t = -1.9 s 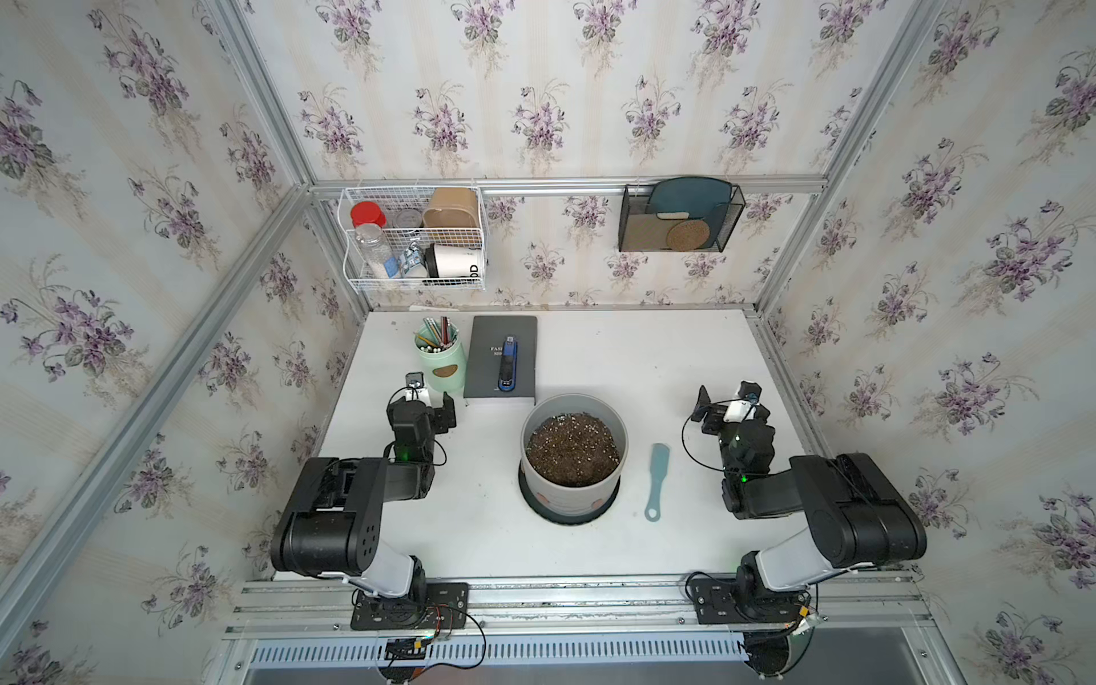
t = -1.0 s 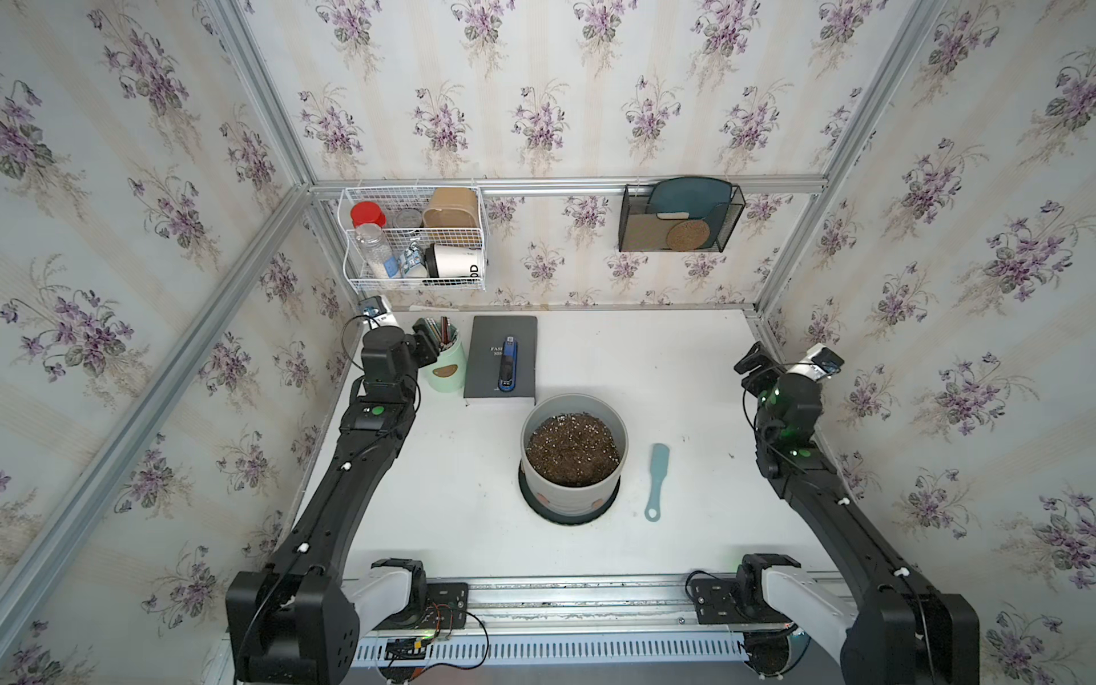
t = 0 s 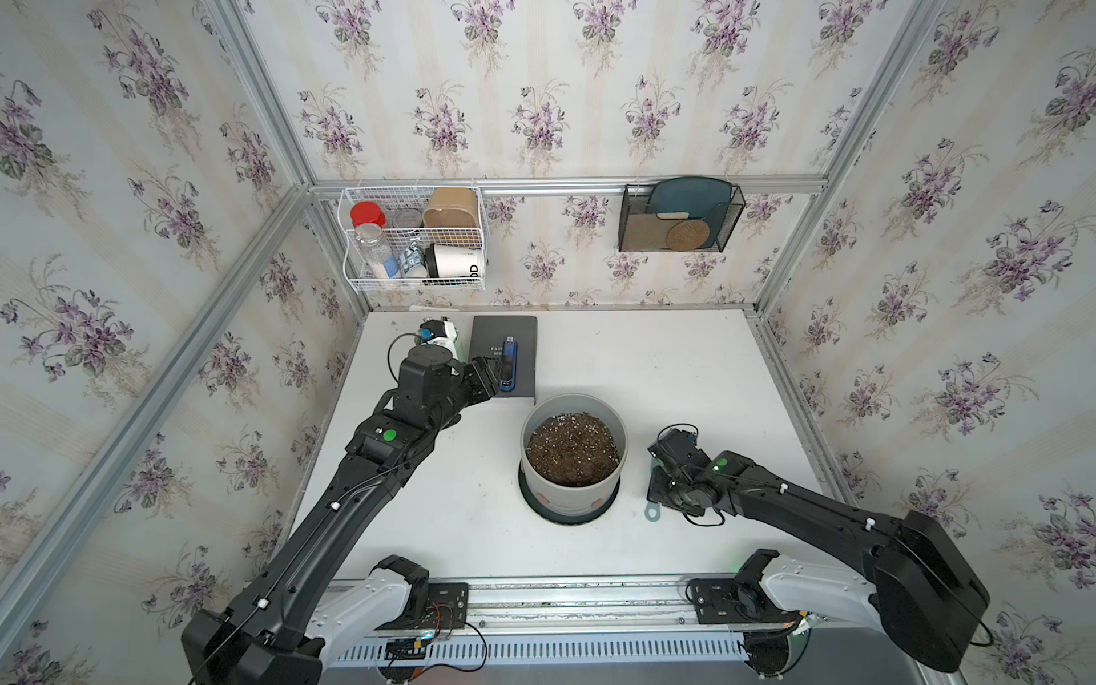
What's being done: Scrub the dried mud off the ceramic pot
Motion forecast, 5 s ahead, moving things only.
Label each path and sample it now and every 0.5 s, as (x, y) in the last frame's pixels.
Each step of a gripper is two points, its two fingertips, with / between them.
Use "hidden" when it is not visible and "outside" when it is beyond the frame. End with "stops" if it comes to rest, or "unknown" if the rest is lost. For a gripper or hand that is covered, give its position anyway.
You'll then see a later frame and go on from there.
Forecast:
light blue scrub brush: (658, 479) (661, 481) (661, 471) (636, 399) (585, 368) (568, 370) (567, 374) (570, 368) (568, 365) (556, 361) (545, 363)
robot's left gripper: (474, 369)/(498, 361) (476, 380)/(500, 371) (479, 379)/(503, 370) (502, 365)/(532, 357) (562, 335)/(569, 334) (571, 319)/(568, 320) (564, 328)/(567, 328) (568, 337)/(570, 336) (564, 334)/(565, 334) (544, 325)/(545, 325) (528, 341)/(531, 339)
robot's right gripper: (650, 490)/(674, 498) (656, 495)/(670, 499) (662, 491)/(669, 493) (644, 418)/(652, 419) (578, 388)/(581, 387) (566, 391)/(567, 391) (566, 390)/(567, 390) (565, 387)/(567, 387) (566, 384)/(567, 384) (551, 368)/(571, 366) (543, 379)/(567, 372)

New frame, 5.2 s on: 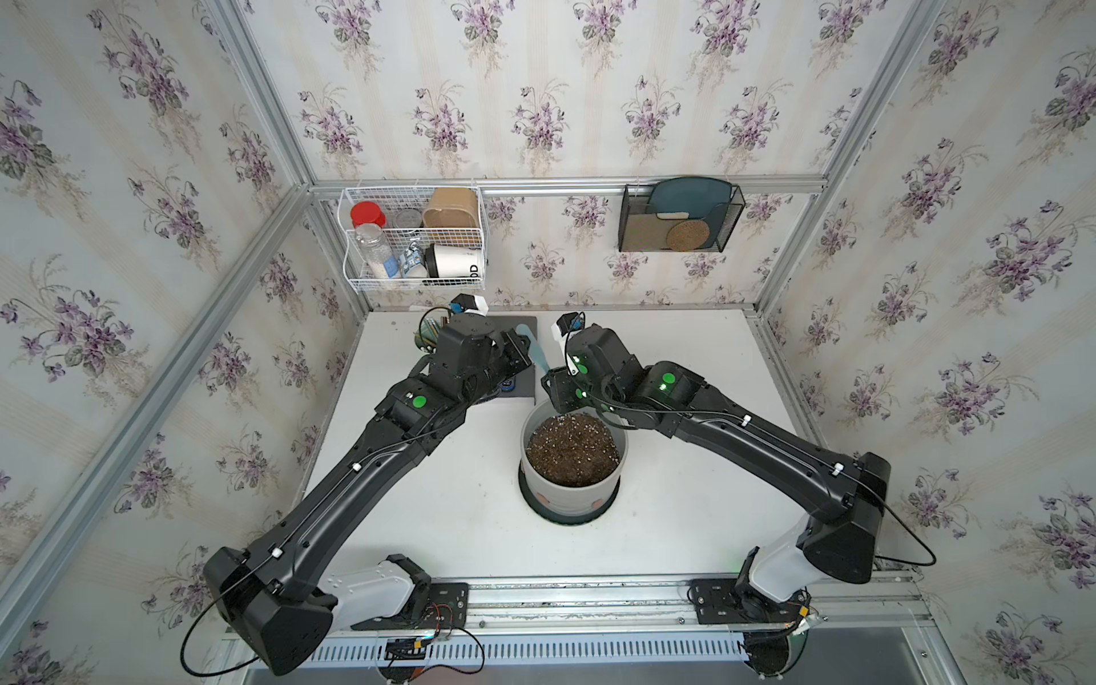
light blue scrub brush: (541, 365) (543, 368) (605, 361) (702, 404) (690, 435) (663, 463) (652, 471) (643, 415) (628, 375) (609, 370) (592, 365)
robot's left gripper: (524, 341)/(527, 339) (524, 344)/(527, 341) (476, 361)/(506, 349) (494, 381)/(523, 378) (512, 401)/(540, 405) (530, 408)/(550, 411) (530, 414)/(546, 417) (527, 388)/(549, 391) (581, 364)/(598, 370) (598, 363)/(601, 365) (596, 368)/(596, 368)
robot's right gripper: (544, 381)/(562, 376) (551, 383)/(554, 382) (600, 380)/(602, 380) (695, 428)/(698, 429) (687, 446)/(689, 446) (665, 480)/(668, 480) (647, 493)/(650, 493) (655, 426)/(657, 427) (606, 393)/(606, 393) (597, 391)/(597, 391) (595, 396)/(594, 396)

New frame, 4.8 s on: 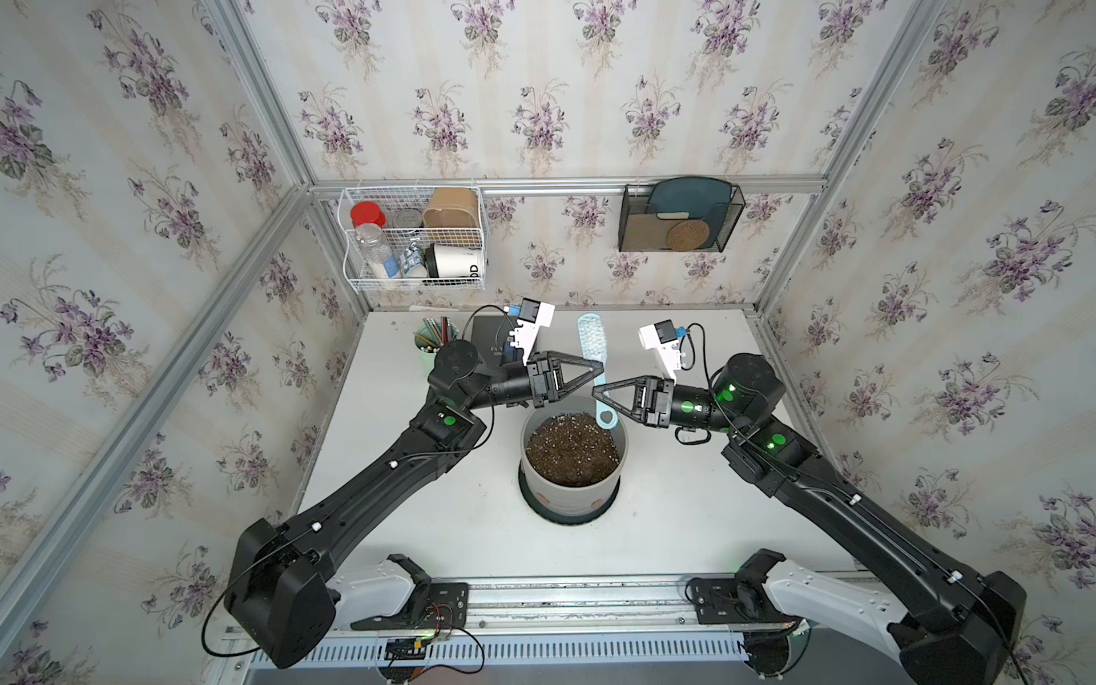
light blue scrub brush: (598, 366) (584, 362) (579, 358) (596, 362) (665, 395) (665, 432) (666, 470) (652, 472) stops
robot's left gripper: (601, 366)/(601, 366) (582, 359)/(583, 359) (578, 352)/(579, 352) (576, 353)/(584, 351) (527, 390)/(554, 394) (523, 409)/(544, 413) (533, 416)/(537, 417) stops
robot's right gripper: (594, 393)/(594, 393) (599, 399)/(600, 400) (591, 389)/(592, 390) (596, 385)/(597, 385) (674, 432)/(676, 432) (681, 489)/(683, 489) (667, 497)/(670, 498) (651, 487)/(654, 487) (641, 483)/(643, 483) (648, 473)/(651, 473) (647, 489)/(649, 489)

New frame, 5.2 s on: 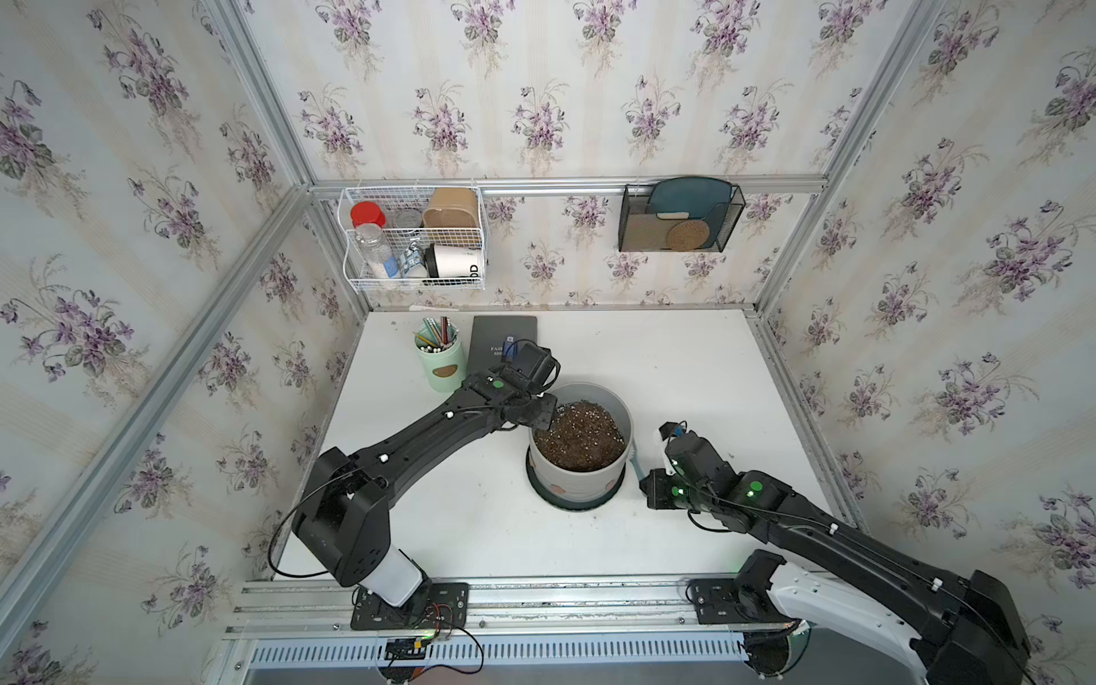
light blue scrub brush: (641, 473) (648, 462) (648, 462) (652, 463) (663, 458) (674, 452) (678, 449) (678, 447) (678, 444) (663, 438) (659, 450)
ceramic pot filled with soil: (579, 442) (579, 442) (578, 442) (577, 442) (577, 442) (577, 442) (576, 441) (575, 441) (574, 440) (572, 437) (565, 425)
robot's left gripper: (539, 411)/(544, 412) (538, 411)/(544, 412) (537, 410)/(542, 412) (536, 411)/(541, 413) (535, 411)/(541, 412) (533, 412)/(539, 413) (533, 402)/(544, 405) (535, 389)/(552, 393) (538, 387)/(556, 392) (542, 383)/(560, 389) (521, 402)/(526, 403)
robot's right gripper: (640, 486)/(642, 486) (648, 475)/(650, 476) (666, 470)/(668, 470) (641, 481)/(643, 482) (653, 470)/(655, 470) (682, 480)/(685, 480) (674, 476)/(676, 476) (671, 459)/(674, 459) (672, 469)/(674, 469) (663, 464)/(665, 464) (657, 474)/(659, 475)

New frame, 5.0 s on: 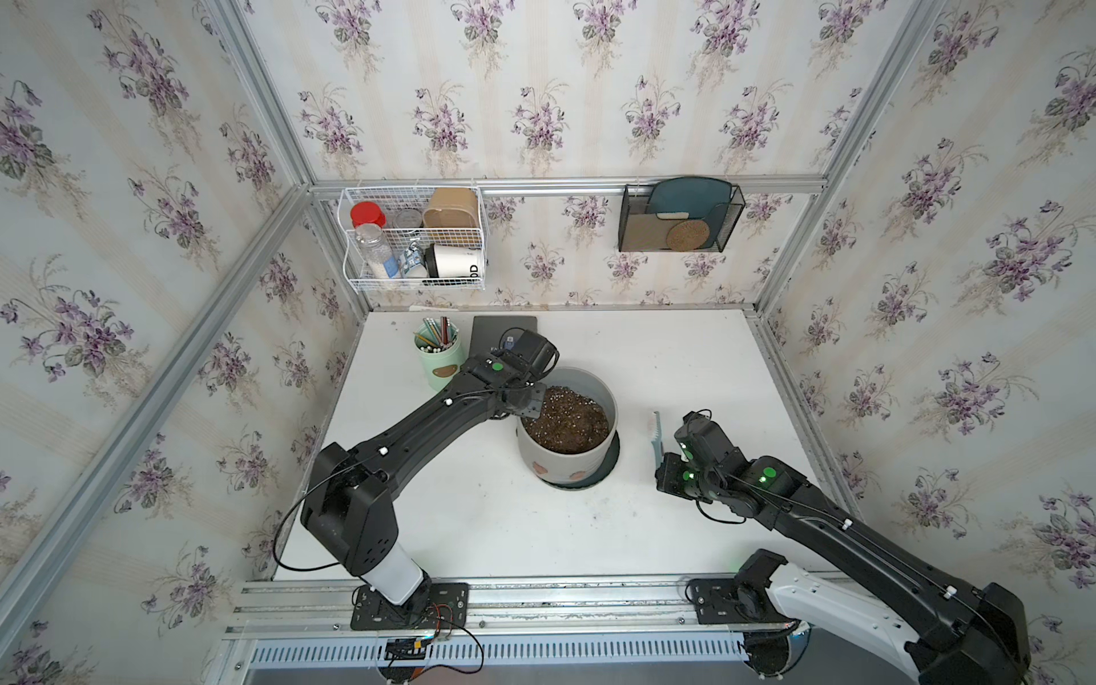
light blue scrub brush: (659, 450) (649, 457) (640, 462) (634, 464) (634, 463) (637, 465) (635, 476) (648, 466) (660, 456) (662, 439) (646, 406)
small brown mud lump: hidden hidden hidden hidden hidden hidden hidden hidden hidden (636, 401) (618, 385)
robot's left gripper: (521, 402)/(526, 403) (526, 394)/(545, 398) (529, 399)/(538, 402) (532, 404)/(536, 406) (530, 407)/(535, 408) (528, 409)/(532, 410) (527, 410)/(531, 411) (526, 410)/(531, 411) (526, 410)/(531, 411) (524, 412)/(529, 413) (527, 379)/(548, 382)
robot's right gripper: (657, 474)/(659, 475) (650, 483)/(652, 483) (641, 489)/(643, 490) (634, 487)/(636, 487) (630, 485)/(632, 485) (641, 476)/(643, 477) (634, 499)/(636, 500) (631, 491)/(633, 492) (648, 481)/(650, 481) (669, 468)/(671, 469) (660, 445)/(662, 445)

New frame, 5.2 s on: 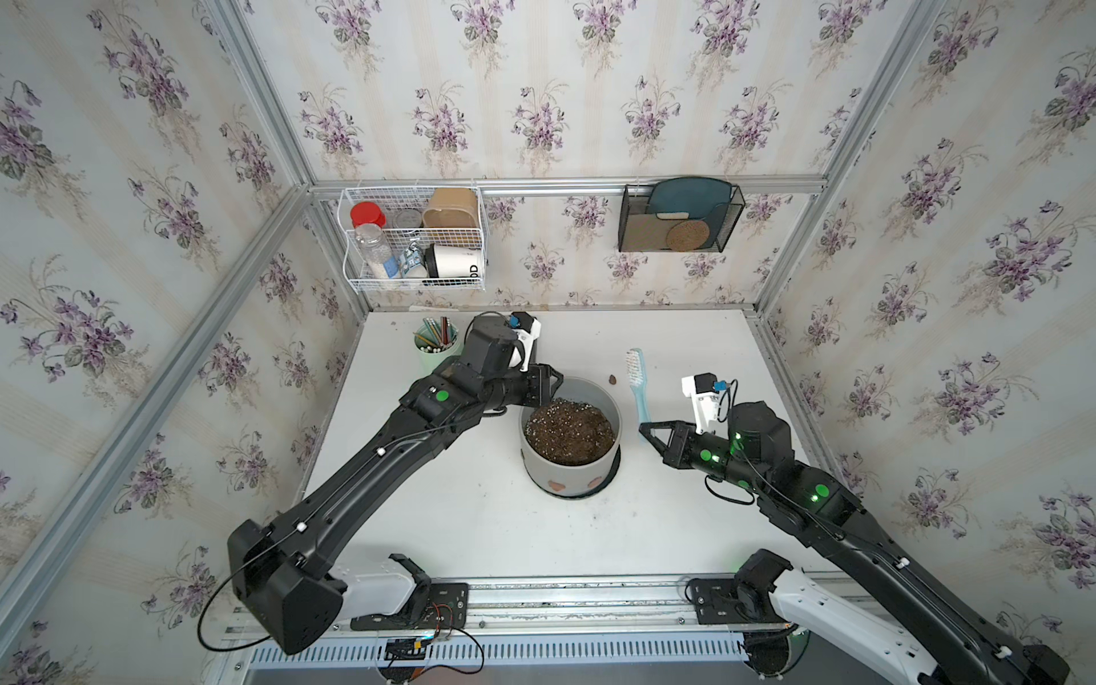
light blue scrub brush: (639, 392) (621, 387) (605, 383) (601, 382) (602, 383) (626, 392) (672, 449) (668, 461) (658, 474) (651, 474) (647, 474)
robot's left gripper: (544, 377)/(564, 379) (593, 368)/(600, 371) (606, 366)/(607, 367) (597, 369)/(598, 370) (597, 370)/(598, 371) (549, 346)/(572, 348) (544, 376)/(572, 386) (542, 399)/(546, 401) (530, 410)/(550, 416) (540, 395)/(555, 399) (534, 409)/(537, 410)
robot's right gripper: (641, 427)/(642, 427) (613, 420)/(613, 420) (609, 423)/(609, 423) (600, 414)/(601, 416) (599, 412)/(599, 413) (629, 417)/(631, 418) (670, 469)/(672, 470) (666, 480)/(668, 481) (653, 499)/(655, 499) (649, 500)/(651, 500) (641, 494)/(643, 494)

